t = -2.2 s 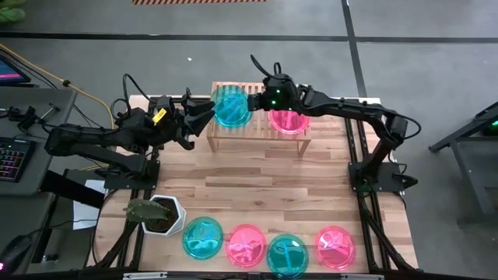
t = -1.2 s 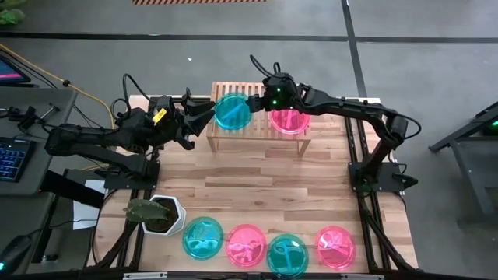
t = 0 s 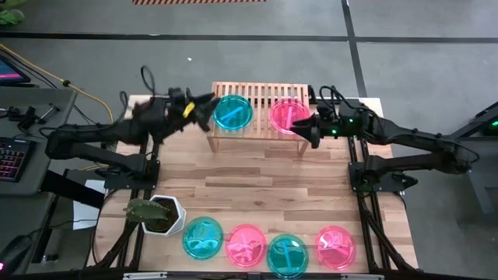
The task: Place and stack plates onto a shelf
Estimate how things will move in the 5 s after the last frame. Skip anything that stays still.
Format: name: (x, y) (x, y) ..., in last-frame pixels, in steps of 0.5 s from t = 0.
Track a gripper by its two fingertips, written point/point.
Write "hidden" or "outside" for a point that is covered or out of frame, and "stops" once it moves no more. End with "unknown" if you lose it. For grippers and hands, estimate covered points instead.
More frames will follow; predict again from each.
robot's left gripper: (215, 94)/(220, 98) (199, 100)/(200, 100) (199, 114)/(199, 114) (211, 112)/(211, 112) (220, 107)/(220, 107) (212, 89)/(212, 89) (208, 81)/(208, 81) (210, 81)/(210, 81) (211, 89)/(211, 89) (226, 116)/(226, 116) (231, 120)/(231, 120)
robot's right gripper: (291, 129)/(293, 125) (294, 121)/(294, 121) (294, 121)/(294, 121) (294, 121)/(294, 121) (294, 121)/(294, 121) (302, 115)/(302, 115) (315, 121)/(315, 121) (307, 119)/(307, 119) (315, 117)/(315, 117) (314, 125)/(314, 125) (296, 162)/(296, 161)

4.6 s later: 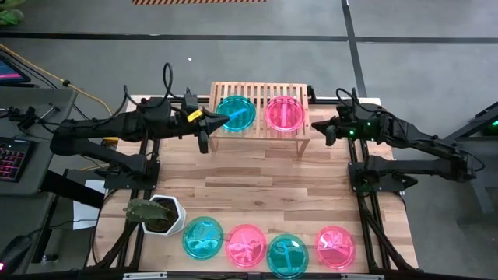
teal plastic plate: (287, 256) (287, 256) (287, 256) (287, 256) (287, 256) (295, 246) (292, 222) (269, 179) (247, 136) (234, 110) (235, 112)
robot's left gripper: (229, 117)/(229, 117) (231, 120)/(231, 120) (231, 120)/(231, 120) (231, 120)/(231, 120) (231, 122)/(231, 122) (231, 120)/(231, 120) (225, 112)/(225, 112) (225, 110)/(225, 110) (221, 96)/(221, 96) stops
robot's right gripper: (312, 126)/(312, 126) (296, 178)/(296, 177) (306, 234)/(308, 226) (297, 244)/(300, 236) (296, 247)/(299, 240) (300, 238)/(300, 238) (311, 210)/(311, 210) (283, 183)/(283, 183) (255, 103)/(255, 103) (252, 99)/(252, 99) (251, 100)/(253, 99)

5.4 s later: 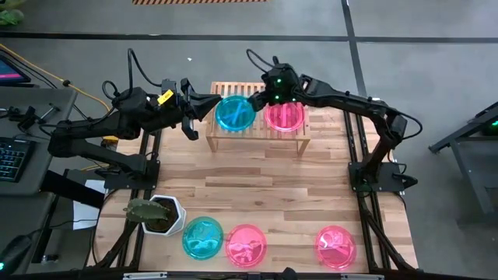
pink plastic plate: (335, 247) (335, 247) (335, 247) (335, 247) (335, 247) (335, 247) (335, 247) (335, 247) (317, 234) (299, 220) (294, 185)
robot's left gripper: (221, 97)/(221, 97) (224, 102)/(224, 102) (232, 108)/(232, 108) (232, 109)/(232, 109) (232, 109)/(232, 109) (232, 109)/(232, 109) (232, 109)/(232, 109) (232, 109)/(232, 109) (232, 109)/(232, 109) (227, 100)/(227, 100) (227, 97)/(227, 97)
robot's right gripper: (249, 100)/(256, 97) (274, 121)/(280, 112) (294, 139)/(296, 132) (304, 178)/(306, 173) (341, 220)/(345, 210) (341, 233)/(347, 225) (338, 234)/(345, 227) (338, 232)/(344, 228) (340, 226)/(340, 226) (316, 212)/(316, 212) (289, 175)/(289, 175)

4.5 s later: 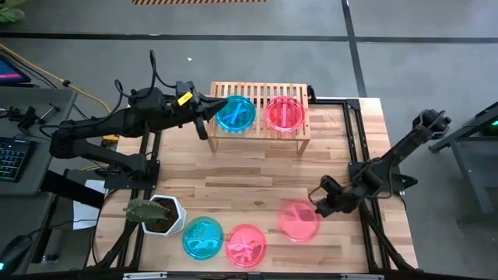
pink plastic plate: (299, 220) (294, 185) (290, 150) (286, 115) stops
robot's left gripper: (227, 100)/(227, 100) (227, 97)/(227, 97) (225, 94)/(225, 94) (224, 91)/(224, 91) (225, 91)/(225, 91) (224, 91)/(224, 91) (224, 91)/(224, 91) (224, 90)/(224, 90) (224, 90)/(224, 90) (229, 106)/(229, 106) (244, 125)/(244, 125)
robot's right gripper: (316, 212)/(316, 212) (289, 175)/(289, 175) (301, 117)/(301, 117) (307, 111)/(307, 111) (304, 110)/(304, 110) (302, 102)/(306, 103) (293, 131)/(294, 130) (293, 132)/(293, 132) (290, 125)/(290, 125) (282, 132)/(282, 132) (282, 132)/(282, 132)

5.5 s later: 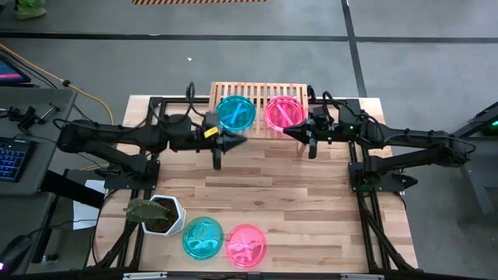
teal plastic plate: (202, 238) (202, 238) (202, 238) (202, 238) (203, 237) (209, 223) (222, 165) (235, 108) (237, 104) (236, 108) (236, 110)
robot's left gripper: (246, 137)/(246, 137) (243, 175)/(242, 177) (222, 212)/(216, 219) (217, 220)/(212, 227) (215, 222)/(211, 228) (218, 212)/(218, 212) (223, 172)/(223, 172) (219, 95)/(219, 95) (221, 99)/(221, 99) (217, 99)/(218, 100) (214, 95)/(219, 99)
robot's right gripper: (284, 131)/(284, 131) (293, 127)/(293, 127) (293, 130)/(293, 130) stops

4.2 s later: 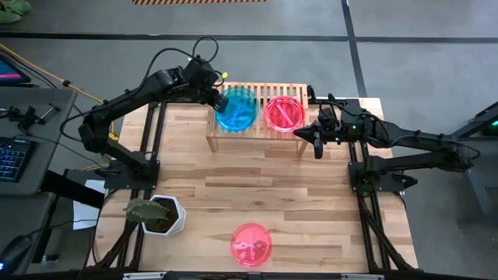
pink plastic plate: (251, 245) (251, 245) (251, 245) (251, 245) (251, 245) (251, 245) (251, 245) (251, 246) (249, 246) (248, 247) (270, 227)
robot's left gripper: (220, 98)/(220, 98) (216, 98)/(219, 100) (216, 91)/(221, 96) (229, 122)/(229, 128) (228, 129)/(228, 134) stops
robot's right gripper: (294, 133)/(294, 133) (294, 133)/(294, 133) (294, 133)/(294, 133) (294, 132)/(294, 132) (293, 130)/(293, 130) (293, 129)/(293, 129) (284, 185)/(285, 180) (277, 227)/(281, 223) (267, 241)/(272, 238) (263, 237)/(265, 236) (279, 204)/(279, 204)

